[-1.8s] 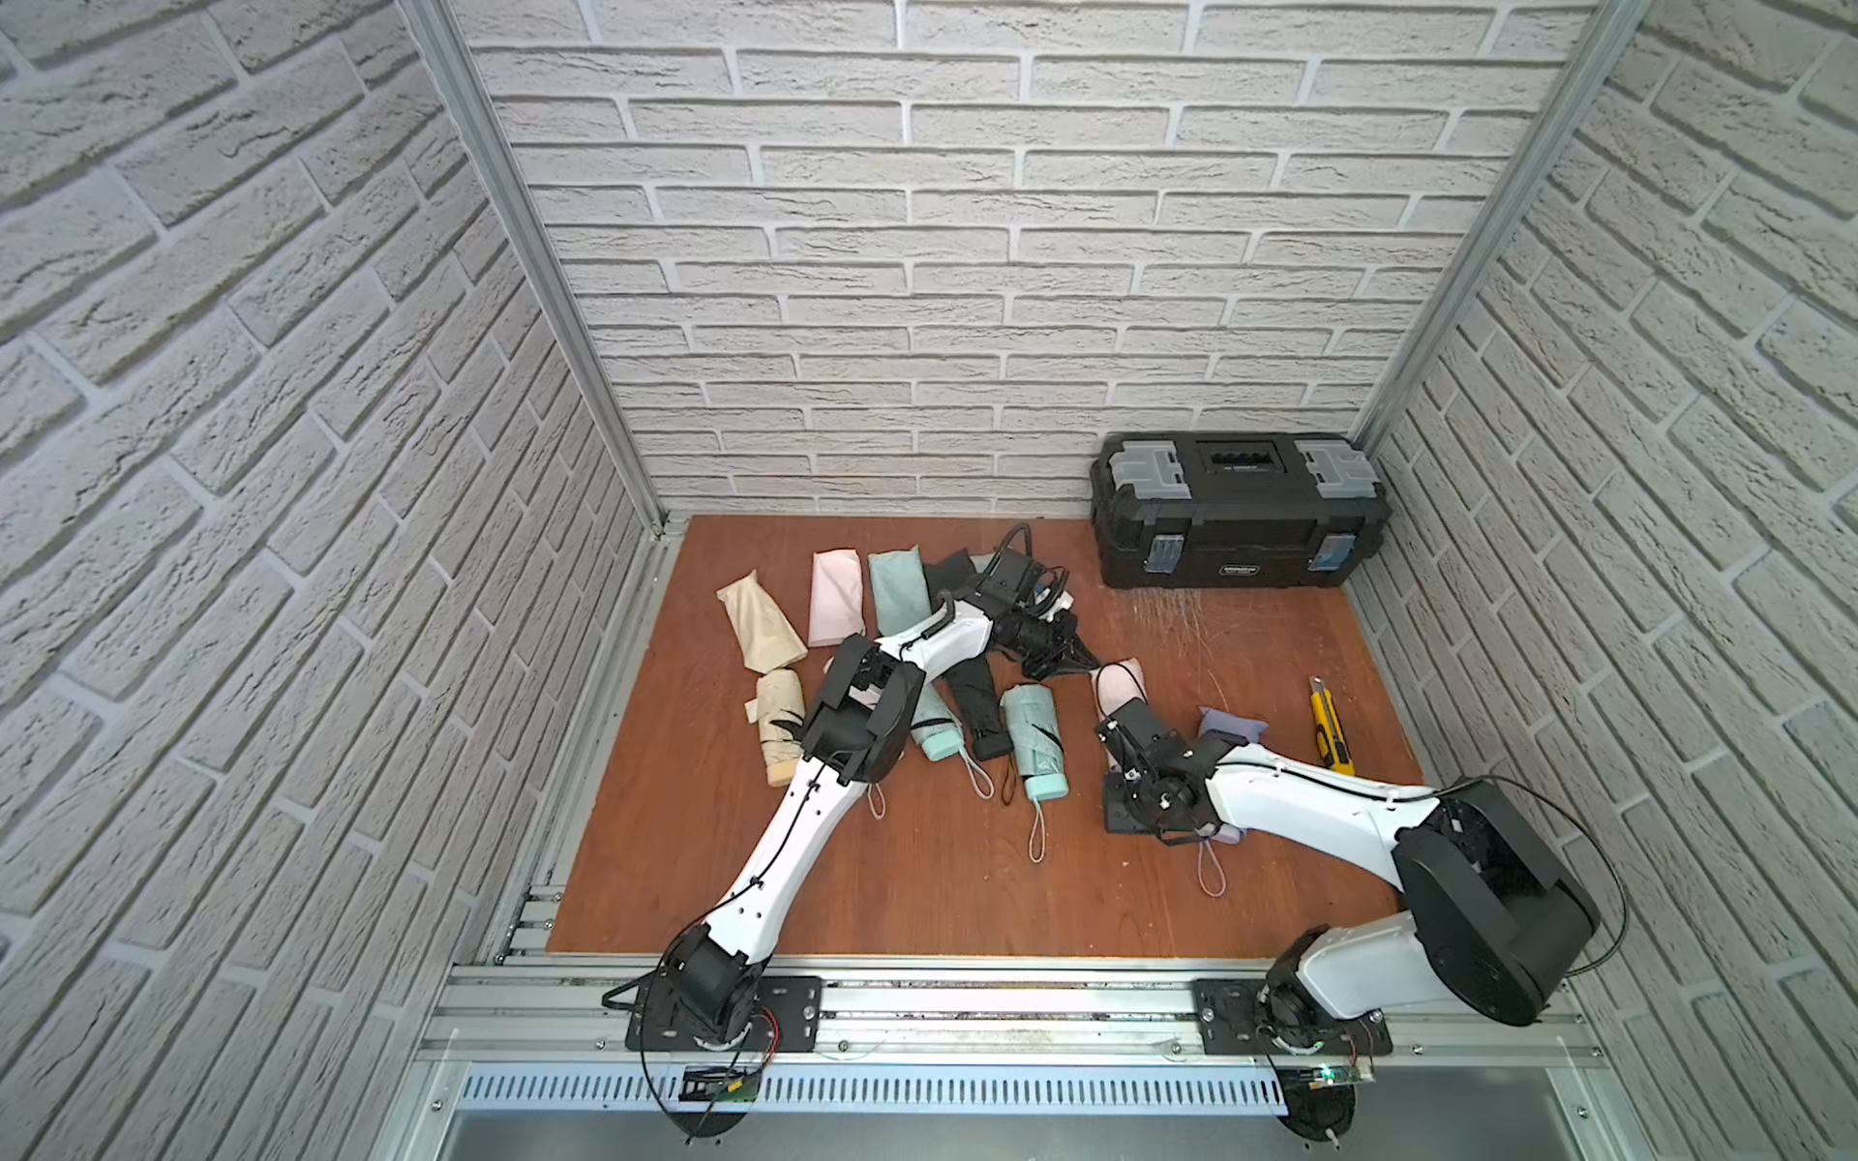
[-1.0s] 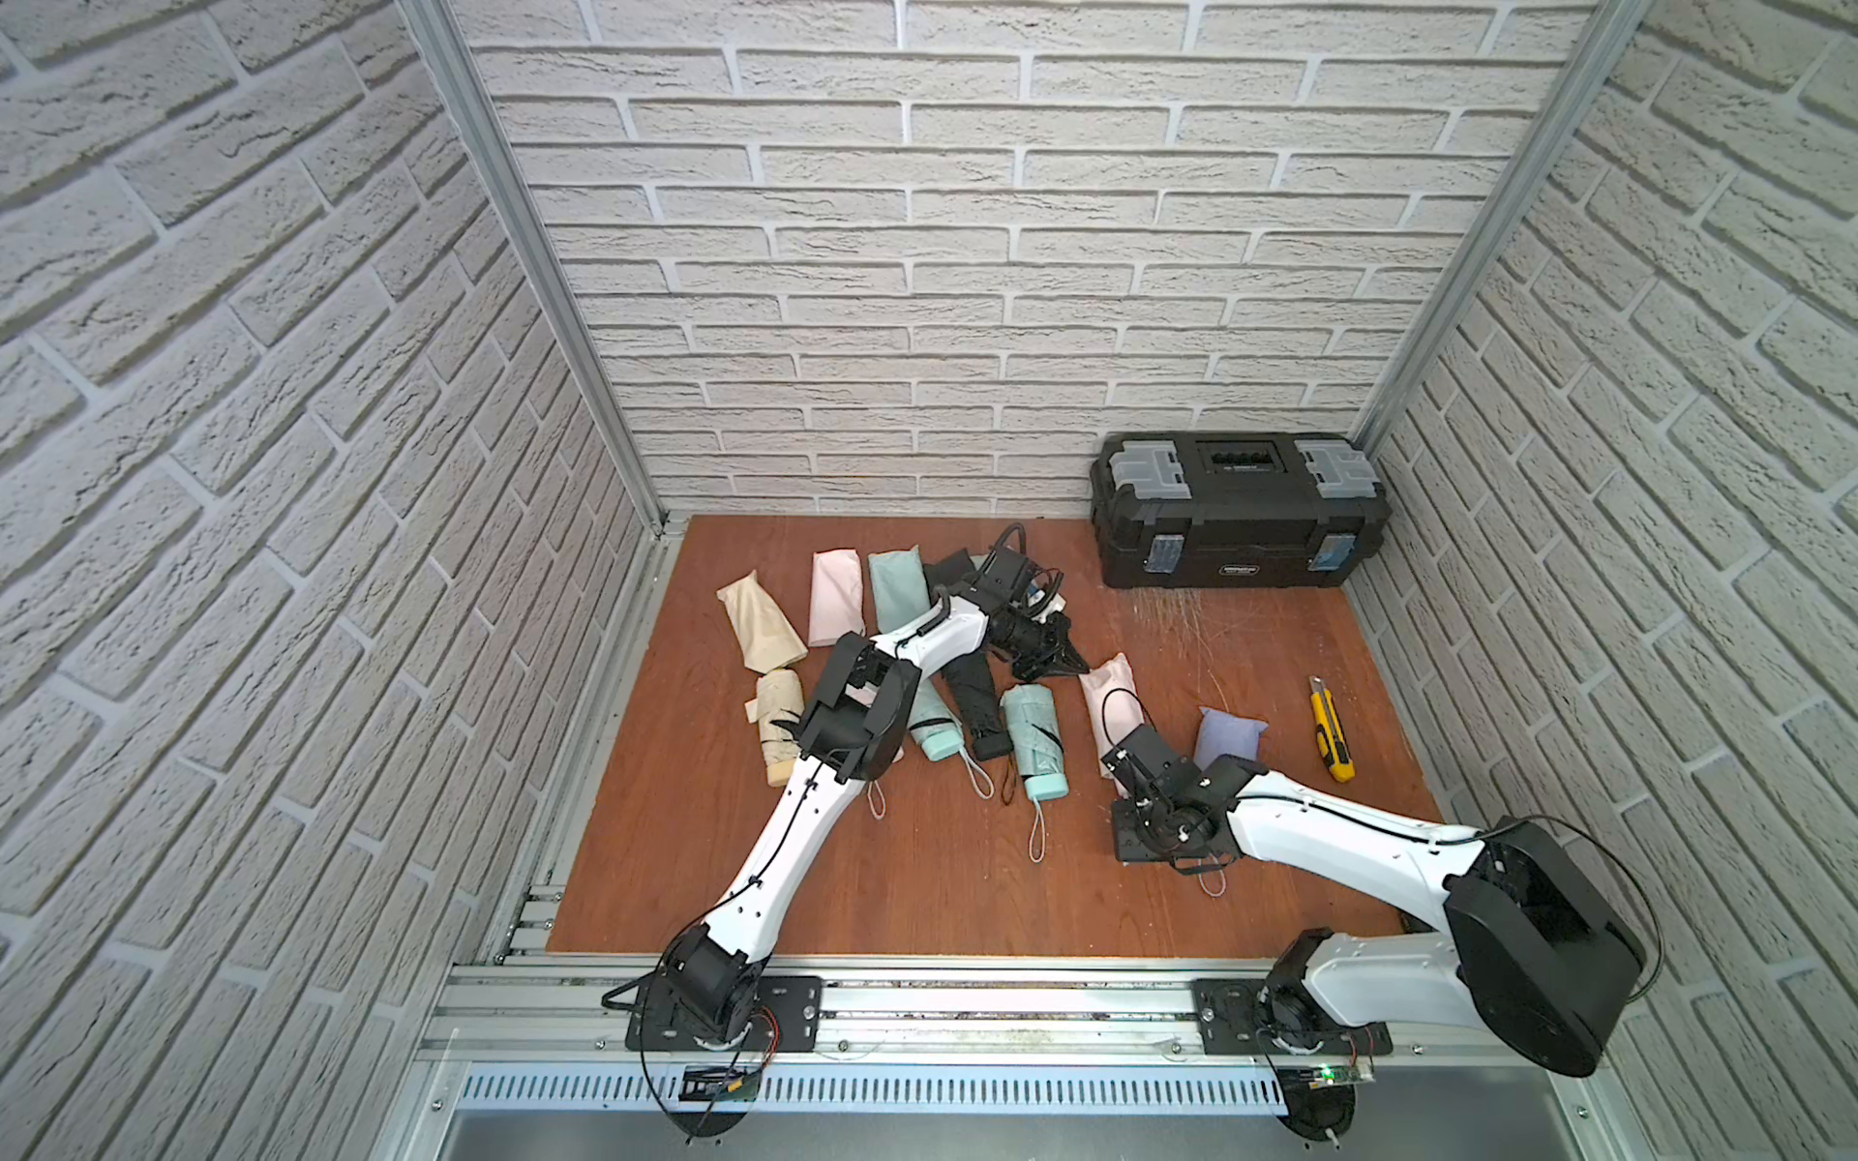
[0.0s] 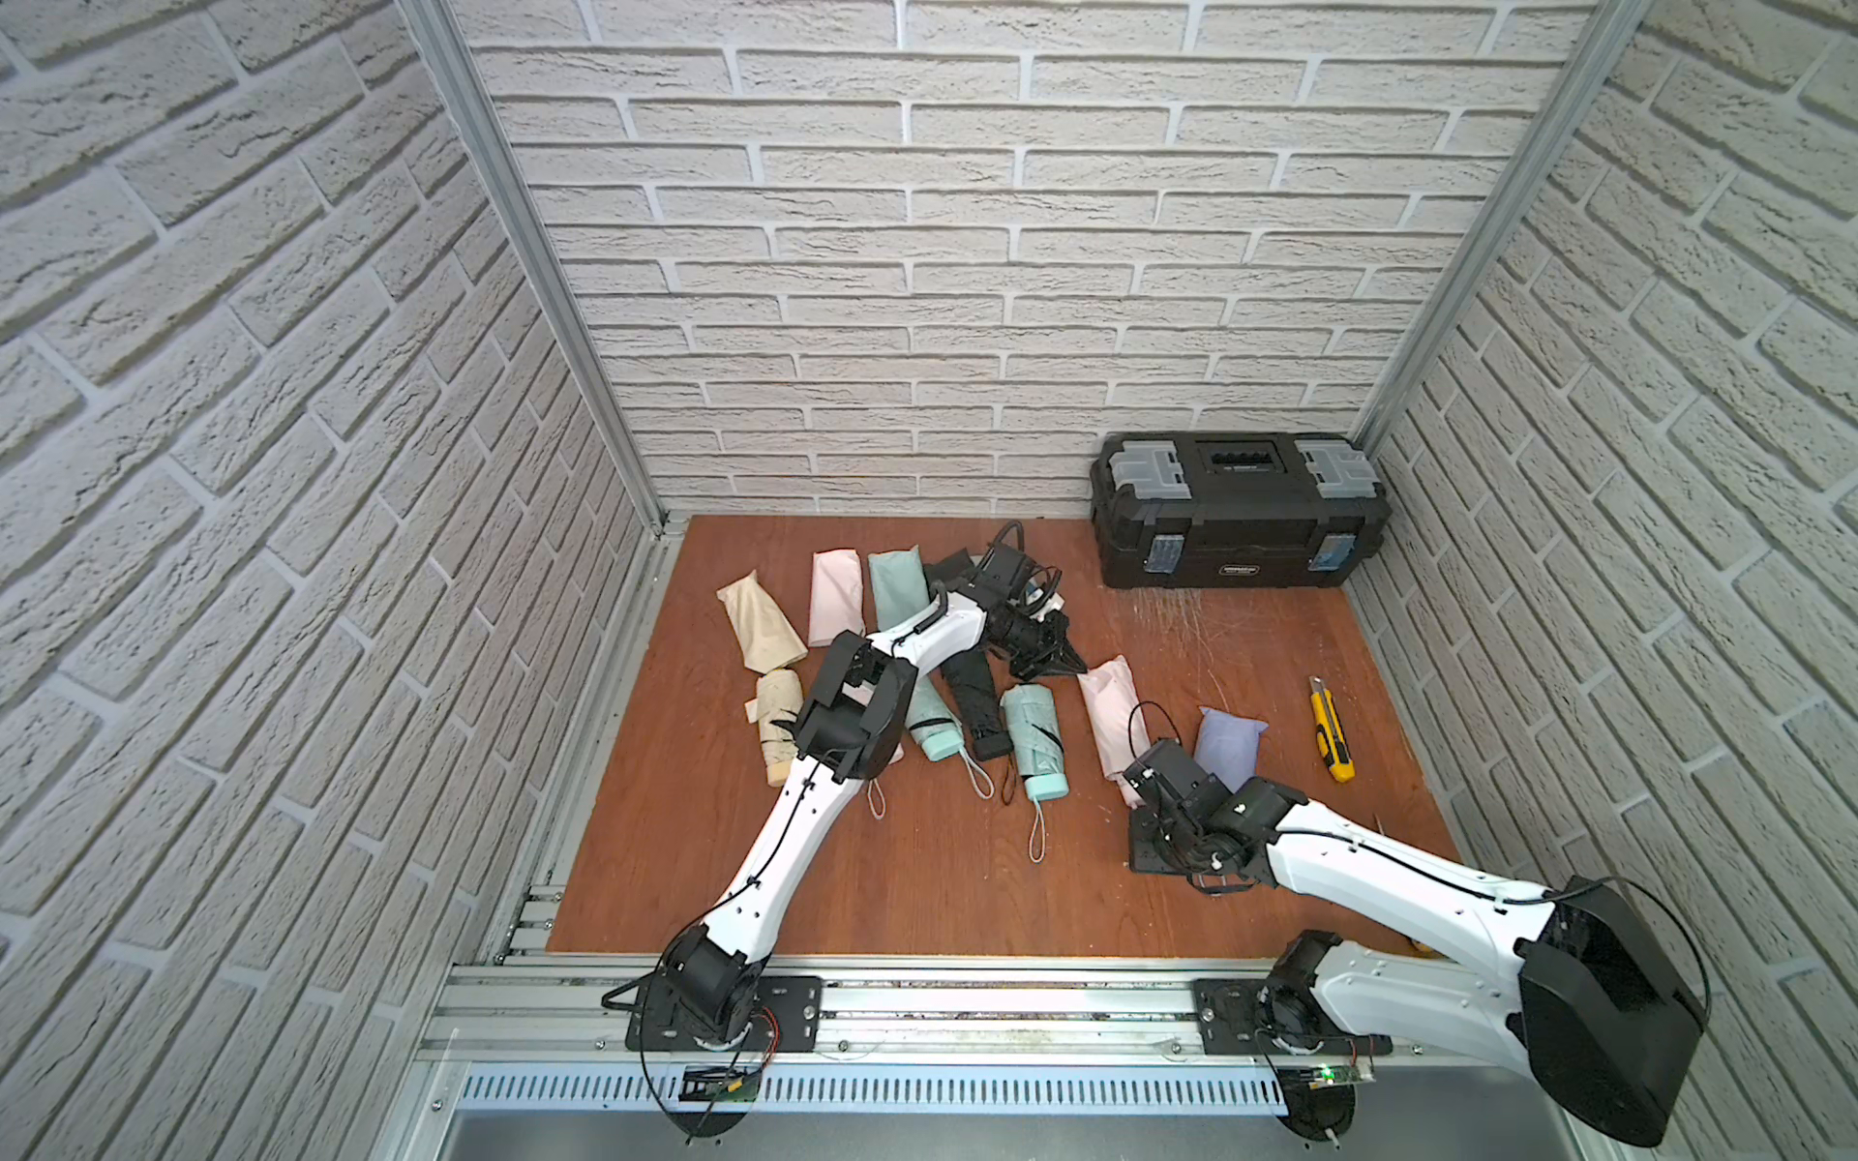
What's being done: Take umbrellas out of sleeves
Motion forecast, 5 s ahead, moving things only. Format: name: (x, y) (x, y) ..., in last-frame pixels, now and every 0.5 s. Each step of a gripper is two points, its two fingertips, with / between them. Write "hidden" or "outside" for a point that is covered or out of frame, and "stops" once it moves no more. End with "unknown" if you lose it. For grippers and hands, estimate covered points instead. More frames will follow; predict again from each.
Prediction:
pink umbrella sleeve: (1115, 708) (1115, 712) (1113, 714) (1110, 714) (1109, 715) (1109, 717) (1099, 703) (1085, 686) stops
pink folded umbrella: (1124, 746) (1124, 748) (1124, 749) (1125, 750) (1127, 752) (1129, 754) (1113, 743) (1093, 729) stops
robot's right gripper: (1144, 850)/(1145, 850) (1149, 856)/(1150, 857) (1152, 856)/(1152, 856) (1159, 853)/(1159, 854) (1166, 851)/(1167, 851) (1176, 846)/(1177, 846) (1170, 855)/(1171, 855) (1121, 859)/(1165, 861) (1097, 787)/(1149, 785) (1068, 758)/(1120, 754) (1073, 759)/(1111, 756)

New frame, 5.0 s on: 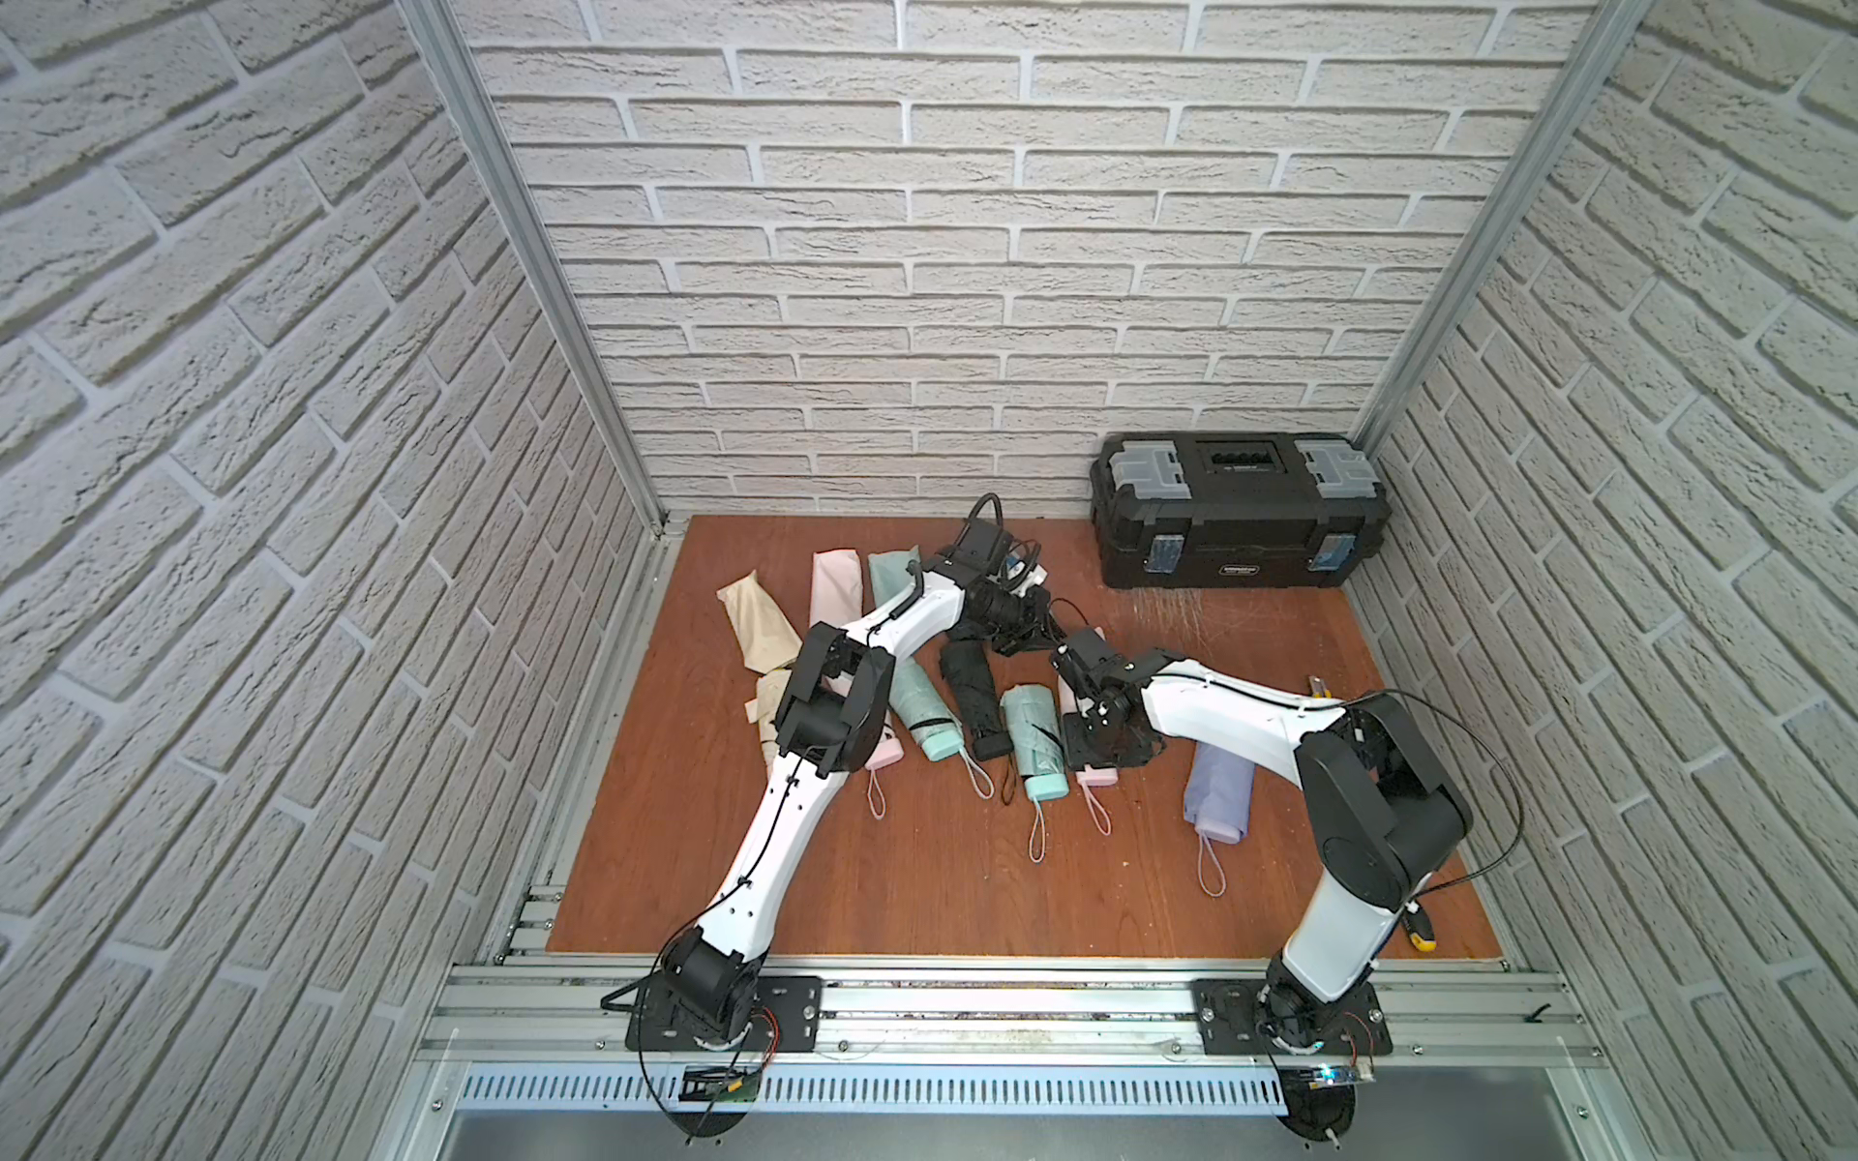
pink umbrella sleeve: (1083, 682) (1083, 682) (1095, 694) (1100, 700) (1100, 695) (1100, 675) (1079, 647) (1088, 615) (1077, 598) stops
pink folded umbrella: (1089, 726) (1089, 729) (1100, 746) (1112, 763) (1118, 779) (1118, 783) (1118, 786) (1118, 784) (1108, 760) (1099, 741) (1093, 740)
robot's left gripper: (1070, 645)/(1071, 645) (1070, 645)/(1071, 645) (1072, 650)/(1073, 650) (1071, 654)/(1071, 654) (1068, 651)/(1069, 651) (1074, 626)/(1075, 626) (1062, 597)/(1063, 596) (1067, 562)/(1067, 562) (1037, 552)/(1046, 542) (1035, 554)/(1059, 526) (1038, 573)/(1061, 548)
robot's right gripper: (1073, 759)/(1111, 756) (1082, 756)/(1106, 755) (1090, 780)/(1113, 779) (1105, 794)/(1128, 794) (1114, 809)/(1137, 808) (1110, 810)/(1132, 811) (1113, 816)/(1136, 816) (1115, 810)/(1138, 810) (1104, 789)/(1127, 789) (1093, 763)/(1116, 764) (1086, 753)/(1116, 753)

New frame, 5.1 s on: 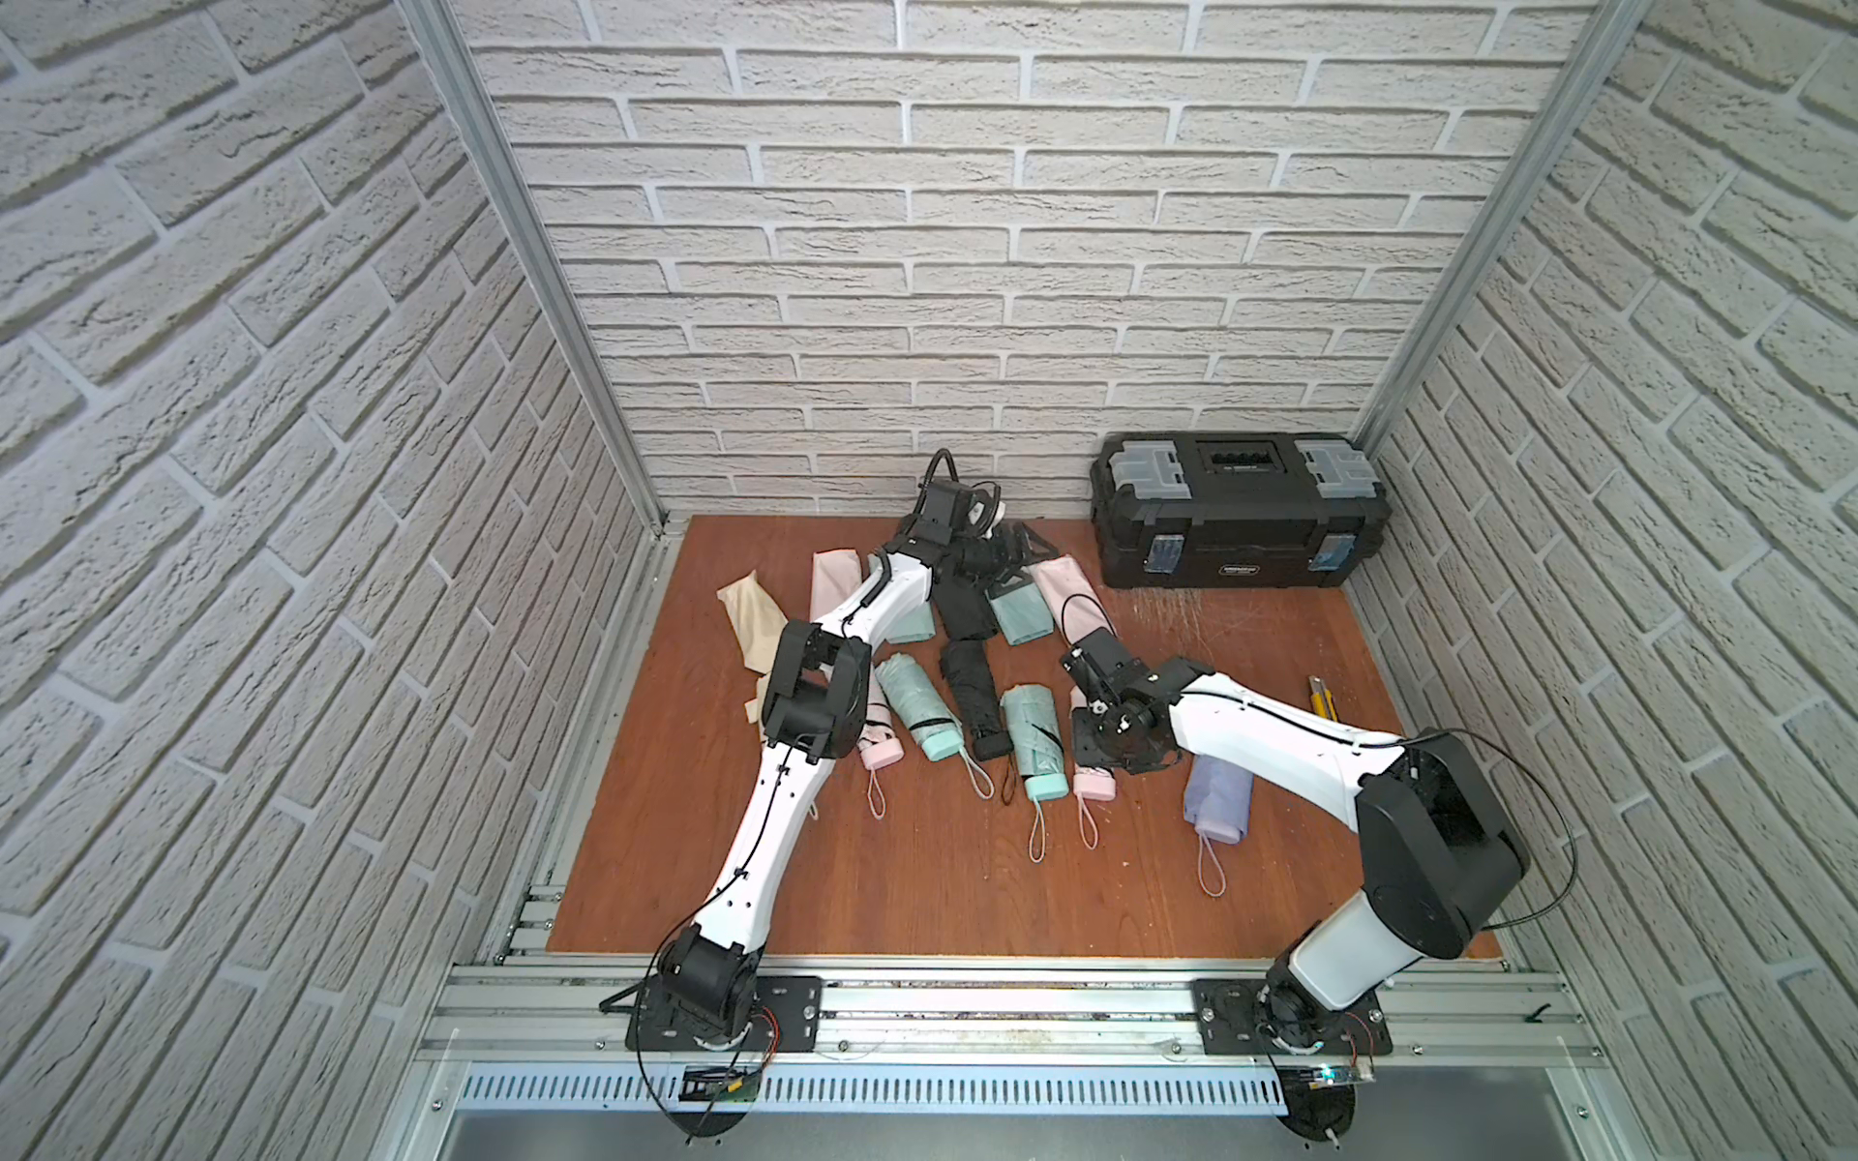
lavender umbrella in sleeve: (1222, 775) (1222, 775) (1222, 775) (1222, 775) (1222, 771) (1202, 746) (1188, 734) stops
robot's left gripper: (1035, 579)/(1060, 554) (1027, 571)/(1053, 549) (1029, 606)/(1056, 586) (1098, 652)/(1128, 638) (1097, 658)/(1128, 645) (1099, 654)/(1130, 642) (1092, 652)/(1123, 640) (1092, 648)/(1122, 635) (1077, 673)/(1108, 659) stops
robot's right gripper: (1084, 750)/(1113, 750) (1070, 742)/(1103, 741) (1084, 719)/(1119, 717) (1201, 794)/(1261, 817) (1207, 786)/(1268, 811) (1175, 760)/(1226, 775) (1158, 731)/(1214, 743) (1157, 772)/(1217, 788) (1135, 745)/(1203, 761) (1162, 768)/(1232, 786) (1167, 792)/(1225, 810)

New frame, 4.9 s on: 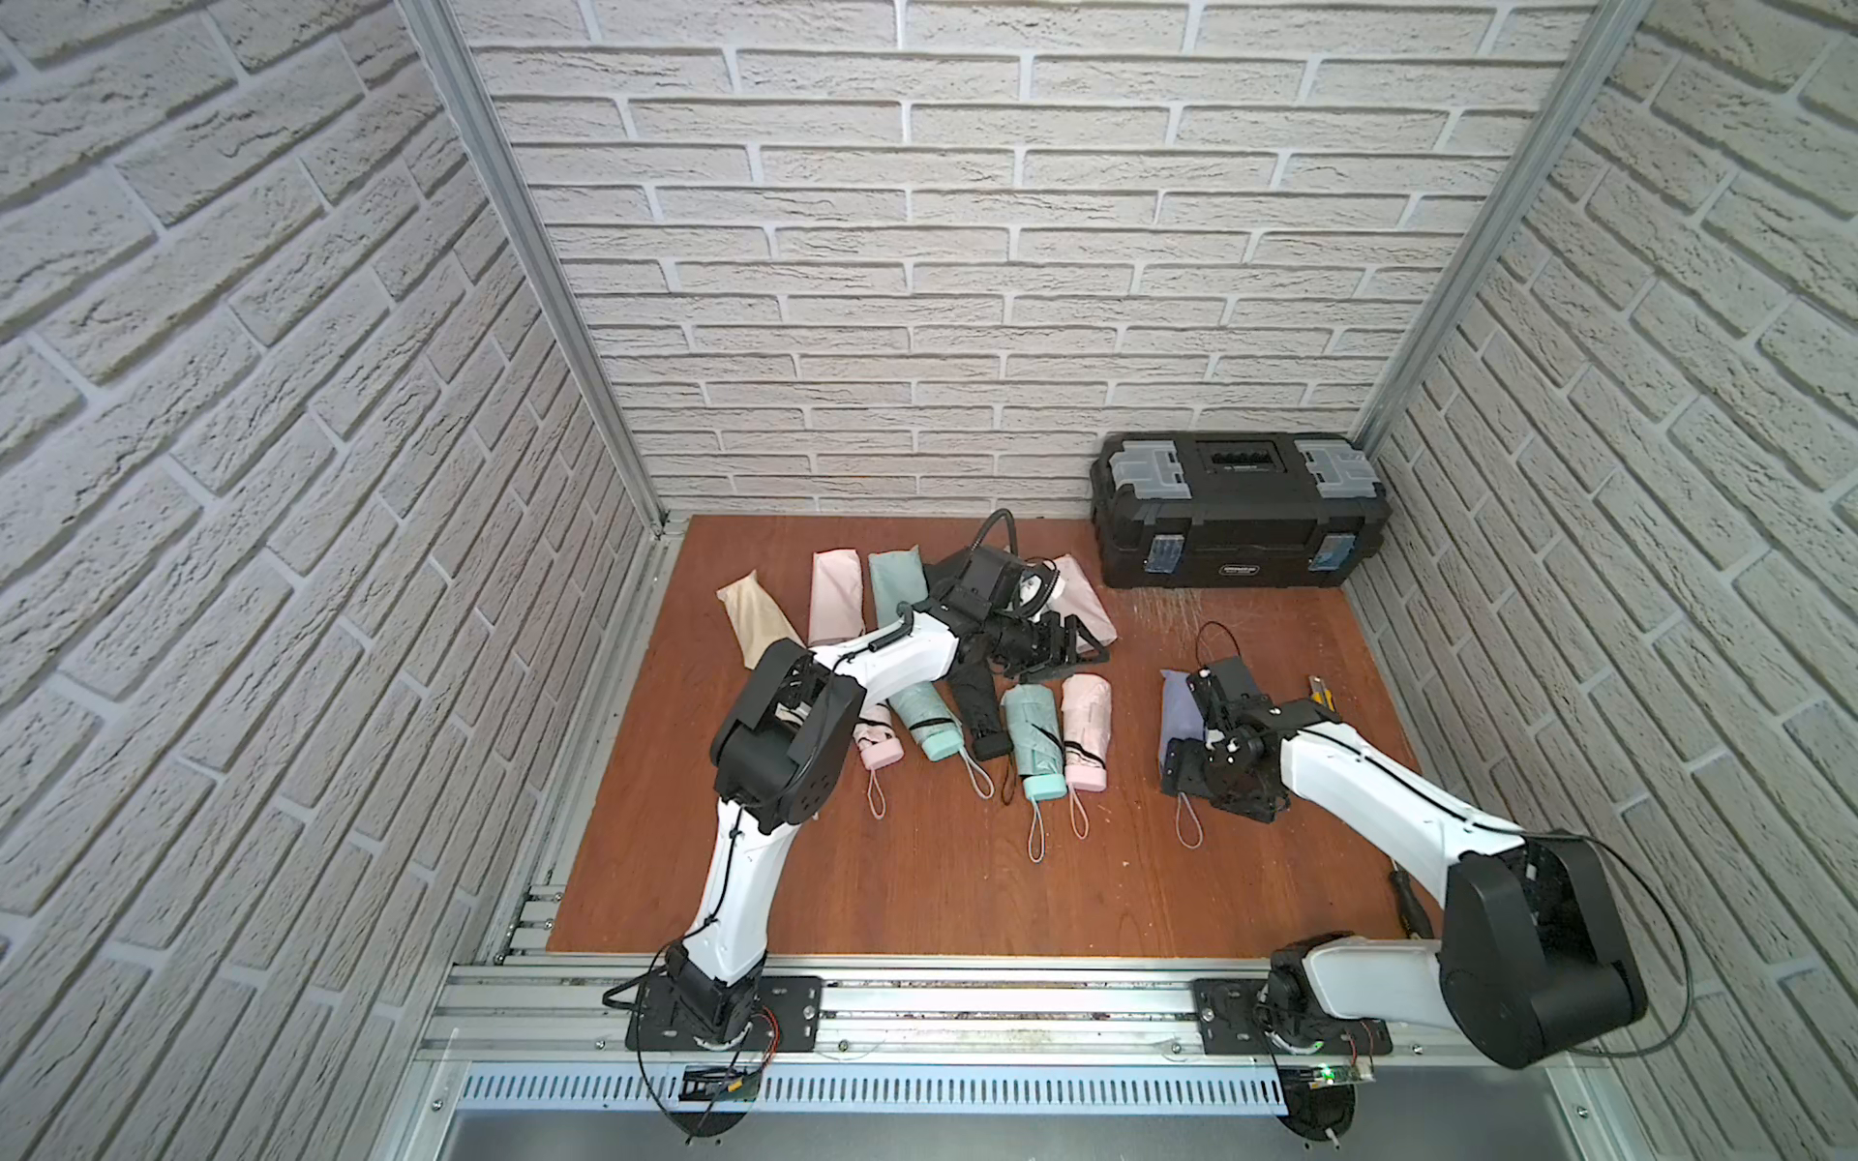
robot's left gripper: (1073, 670)/(1106, 657) (1071, 664)/(1103, 651) (1076, 645)/(1109, 634) (1132, 669)/(1166, 663) (1155, 681)/(1183, 671) (1158, 695)/(1179, 696) (1167, 662)/(1176, 688) (1167, 669)/(1155, 716) (1163, 657)/(1152, 717) (1151, 665)/(1141, 718) (1126, 666)/(1117, 718)
robot's right gripper: (1170, 785)/(1232, 804) (1170, 824)/(1203, 834) (1191, 833)/(1193, 834) (1202, 845)/(1204, 846) (1203, 847)/(1204, 848) (1204, 848)/(1204, 848) (1203, 848)/(1204, 848) (1201, 848)/(1202, 848) (1186, 846)/(1201, 853) (1166, 735)/(1225, 750) (1162, 733)/(1202, 738)

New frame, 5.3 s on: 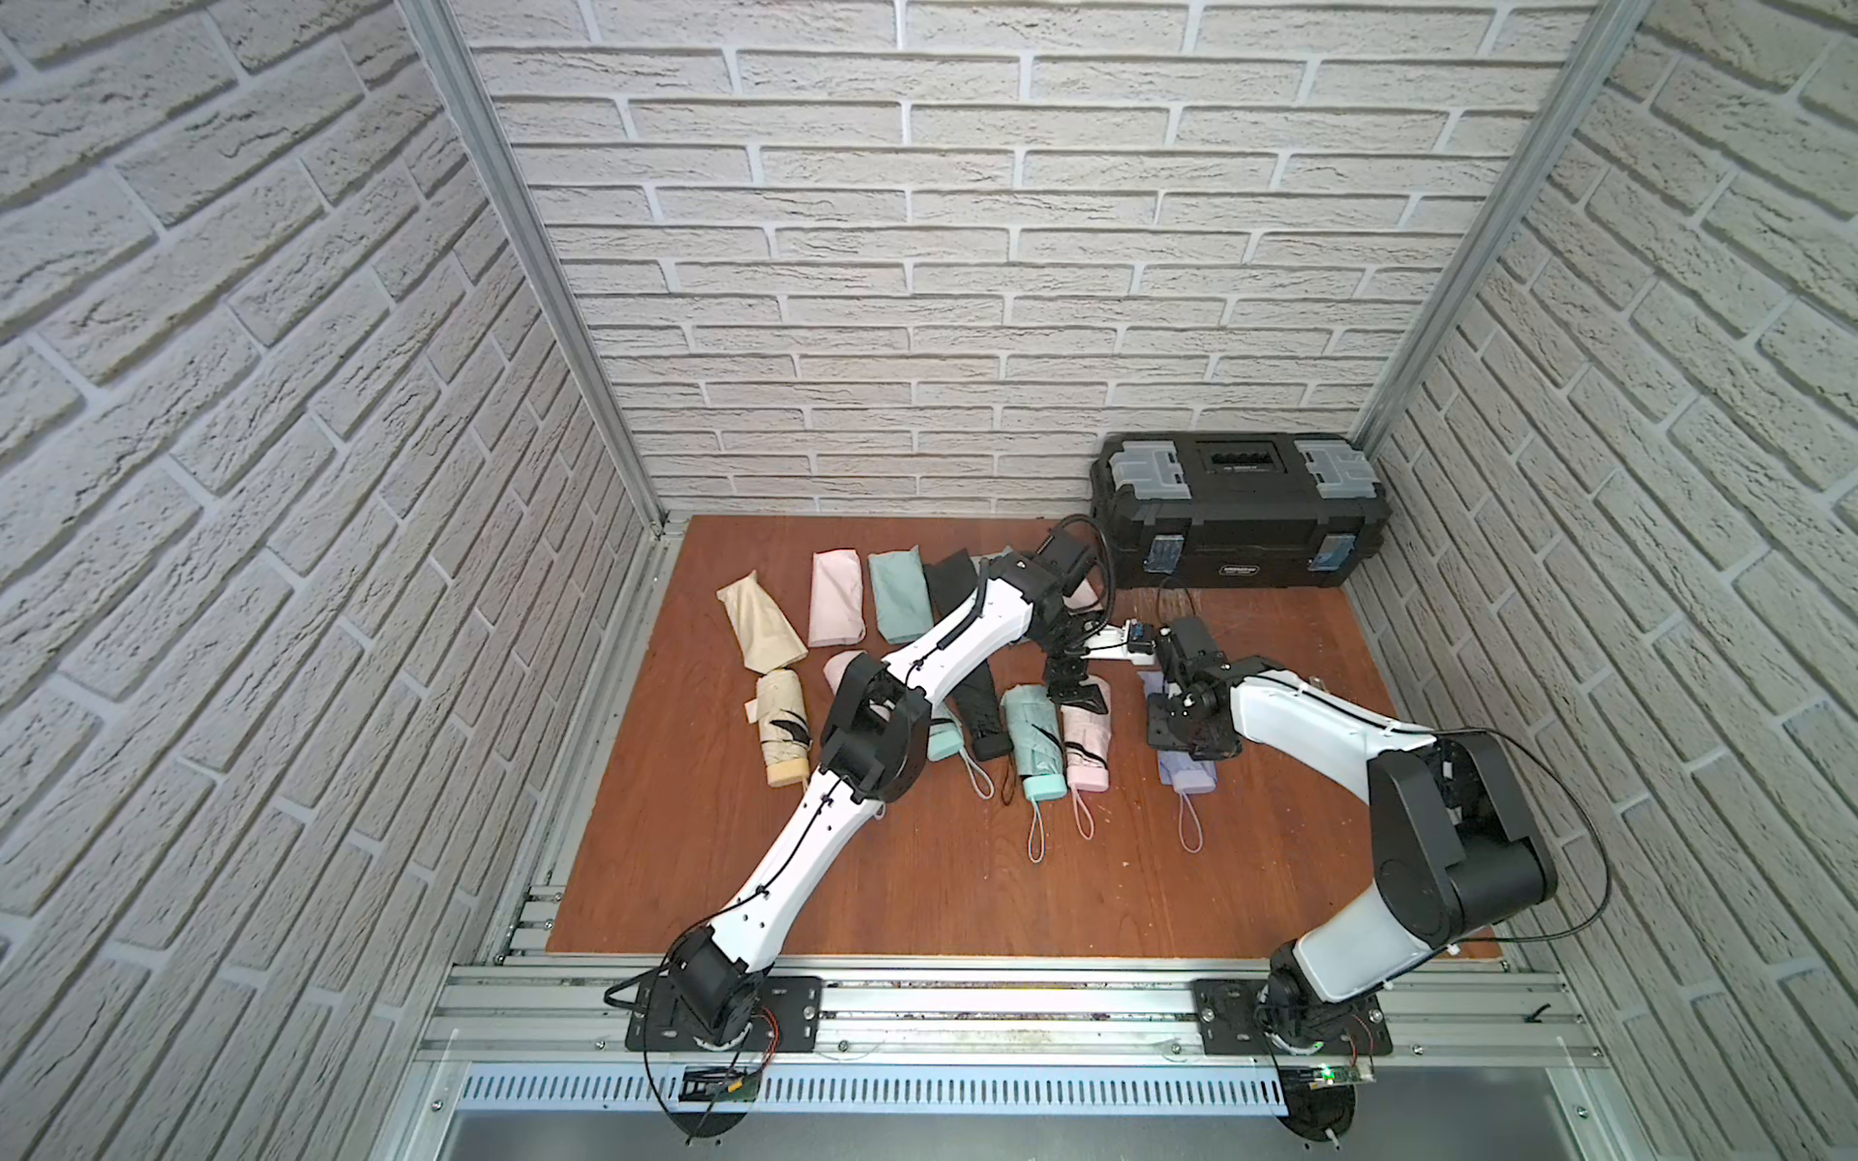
lavender umbrella in sleeve: (1179, 729) (1171, 747) (1167, 758) (1167, 758) (1167, 758) (1167, 758) (1172, 772) (1178, 787) stops
robot's left gripper: (1116, 659)/(1106, 710) (1100, 612)/(1093, 665) (1137, 657)/(1122, 706) (1146, 679)/(1134, 731) (1147, 677)/(1137, 720) (1150, 683)/(1140, 719) (1152, 709)/(1143, 737) (1155, 737)/(1143, 774) (1159, 679)/(1153, 723) (1156, 726)/(1148, 771) (1153, 734)/(1149, 762)
robot's right gripper: (1158, 735)/(1187, 738) (1140, 754)/(1169, 754) (1161, 771)/(1208, 775) (1163, 838)/(1205, 850) (1158, 853)/(1198, 865) (1157, 852)/(1197, 865) (1157, 848)/(1197, 861) (1166, 848)/(1206, 861) (1172, 857)/(1215, 872) stops

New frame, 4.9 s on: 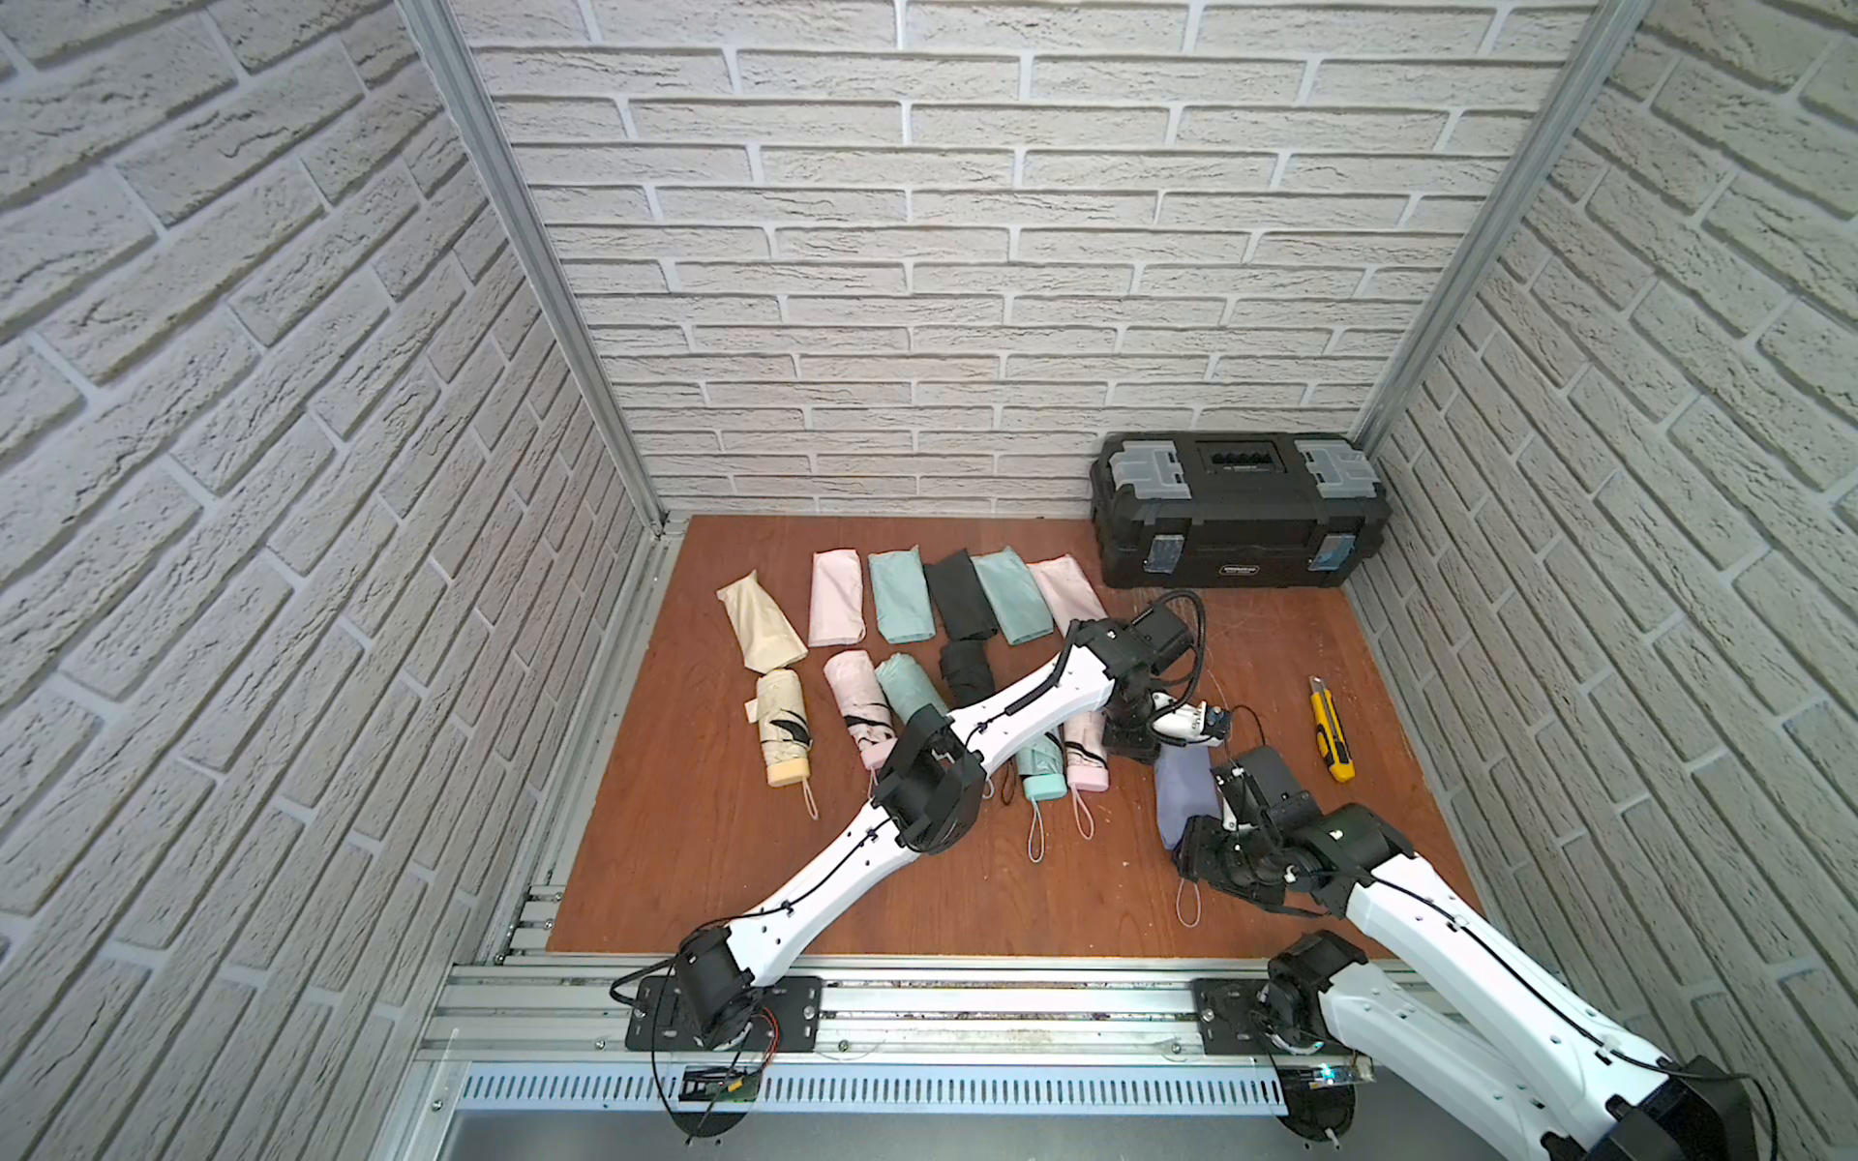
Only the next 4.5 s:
lavender umbrella in sleeve: (1184, 795) (1184, 794) (1184, 792) (1184, 792) (1184, 792) (1186, 791) (1176, 780) (1167, 763) stops
robot's left gripper: (1154, 733)/(1150, 763) (1145, 735)/(1144, 743) (1141, 720)/(1137, 736) (1154, 724)/(1147, 745) (1155, 725)/(1149, 747) (1157, 738)/(1157, 740) (1131, 710)/(1131, 711) (1123, 700)/(1123, 701) (1125, 696)/(1125, 697) (1126, 677)/(1126, 678)
robot's right gripper: (1173, 858)/(1216, 875) (1175, 861)/(1217, 877) (1175, 861)/(1217, 877) (1175, 861)/(1217, 877) (1175, 861)/(1217, 877) (1175, 861)/(1217, 878) (1178, 867)/(1221, 883) (1167, 845)/(1209, 858) (1179, 847)/(1183, 847) (1179, 838)/(1180, 838)

